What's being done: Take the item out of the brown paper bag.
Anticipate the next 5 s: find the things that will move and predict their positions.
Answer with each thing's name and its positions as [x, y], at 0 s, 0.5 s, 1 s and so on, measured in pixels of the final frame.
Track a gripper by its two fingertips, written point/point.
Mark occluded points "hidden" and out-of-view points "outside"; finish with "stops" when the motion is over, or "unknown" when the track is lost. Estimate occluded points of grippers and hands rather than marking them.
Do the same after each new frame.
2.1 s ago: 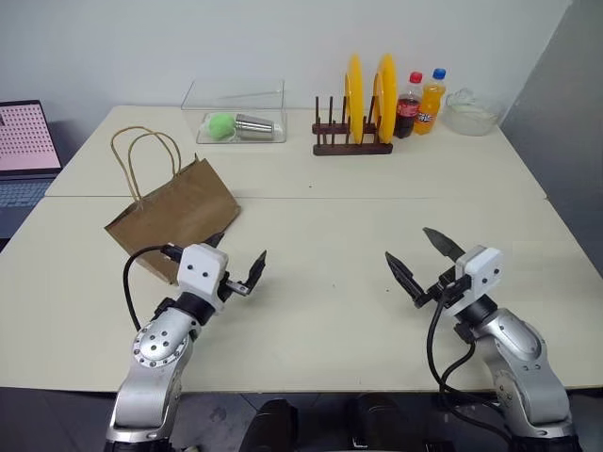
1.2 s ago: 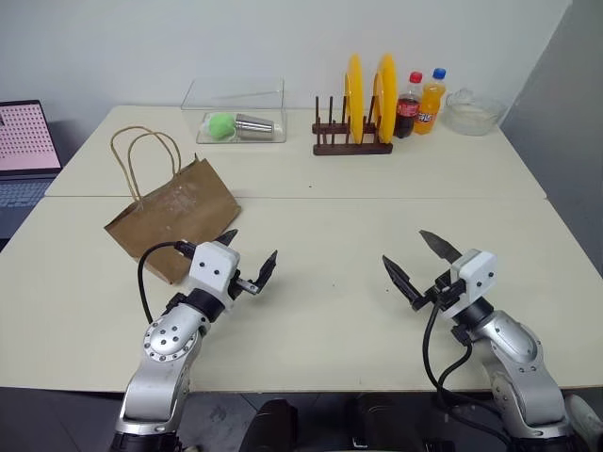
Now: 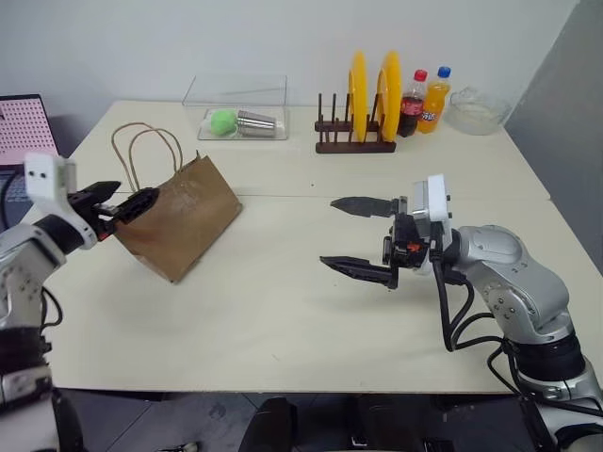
brown paper bag: [172, 213] [170, 211] [167, 205] [228, 184] [286, 172] [323, 191] [318, 193] [310, 193] [306, 196] stops
left gripper: [122, 183]/[159, 190] [134, 159]/[155, 164] [144, 135]/[147, 137] [231, 110]/[233, 114] [311, 96]/[312, 101] [354, 120]/[356, 124] [347, 128]/[349, 131] [328, 133]/[331, 141] [313, 136]/[319, 155] [282, 138]/[295, 168] [242, 151]/[262, 177]
right gripper: [330, 203]/[319, 258] [328, 207]/[319, 263] [328, 210]/[320, 268] [358, 220]/[343, 271] [386, 231]/[364, 274] [405, 235]/[377, 273] [416, 220]/[383, 256] [414, 218]/[381, 253] [412, 216]/[378, 252] [406, 216]/[374, 252] [401, 194]/[370, 231]

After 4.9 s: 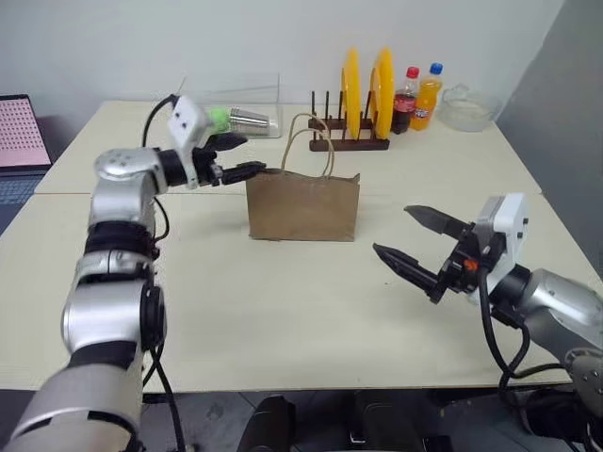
brown paper bag: [306, 196] [300, 196] [299, 204] [298, 247] [300, 270] [303, 272] [303, 272] [305, 264] [308, 248] [310, 253] [312, 253]
left gripper: [248, 139]/[267, 166] [243, 194]/[268, 221] [255, 244]/[284, 271] [248, 286]/[271, 319] [252, 302]/[263, 348] [275, 297]/[270, 353] [306, 308]/[297, 349] [326, 298]/[322, 314] [342, 251]/[339, 256] [340, 247]/[338, 250] [337, 245]/[335, 249]
right gripper: [403, 208]/[372, 244] [376, 160]/[357, 184] [341, 146]/[339, 152] [330, 202]/[327, 208] [330, 243]/[329, 262] [352, 272]/[349, 316] [364, 290]/[354, 342] [364, 299]/[356, 354] [352, 302]/[349, 357] [334, 303]/[335, 331] [351, 296]/[346, 331]

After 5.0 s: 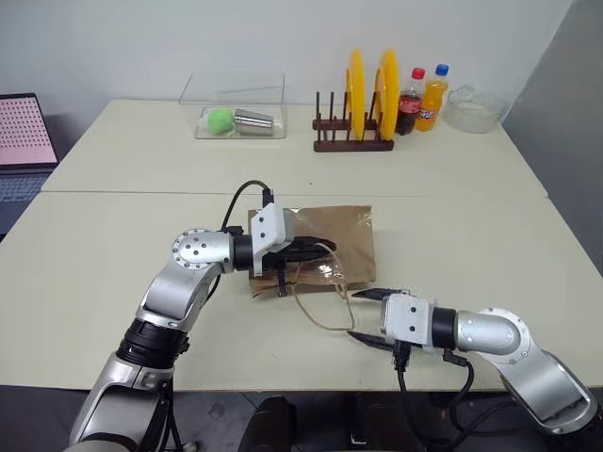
brown paper bag: [312, 253] [312, 251] [315, 246] [318, 241] [318, 238] [317, 246] [316, 248] [317, 247] [318, 246] [312, 239] [306, 233]
white bottle with blue label: hidden hidden hidden hidden [321, 242] [320, 245] [321, 246] [321, 246] [321, 247] [308, 224] [294, 202]
left gripper: [337, 245]/[335, 249] [335, 241]/[334, 246] [338, 216]/[336, 220] [341, 187]/[340, 191] [332, 138]/[331, 143] [339, 164]/[339, 168] [341, 167]/[340, 171] [341, 163]/[340, 167] [342, 160]/[341, 164] [329, 153]/[328, 157] [317, 145]/[316, 150]
right gripper: [351, 296]/[346, 331] [350, 296]/[347, 341] [348, 306]/[347, 332] [351, 320]/[351, 324] [353, 324]/[353, 327] [366, 315]/[367, 349] [352, 284]/[353, 326] [325, 255]/[325, 291] [303, 232]/[303, 263] [298, 206]/[291, 246] [292, 181]/[278, 229]

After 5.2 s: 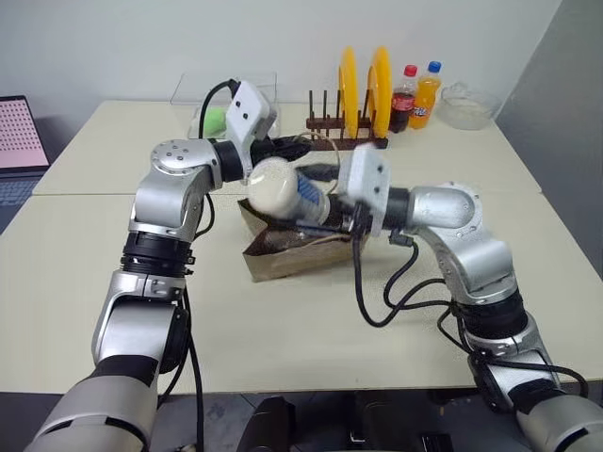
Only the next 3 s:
white bottle with blue label: [288, 193] [417, 82] [445, 223] [431, 232] [434, 244] [435, 260] [435, 276]
left gripper: [312, 142]/[311, 147] [319, 146]/[318, 150] [316, 145]/[315, 149] [316, 149]/[315, 153] [299, 153]/[305, 163] [241, 168]/[267, 182] [174, 186]/[220, 204]
right gripper: [290, 170]/[273, 222] [431, 59]/[390, 97] [436, 205]/[425, 238] [430, 210]/[423, 250] [414, 215]/[393, 258] [421, 223]/[390, 259] [434, 231]/[395, 259]

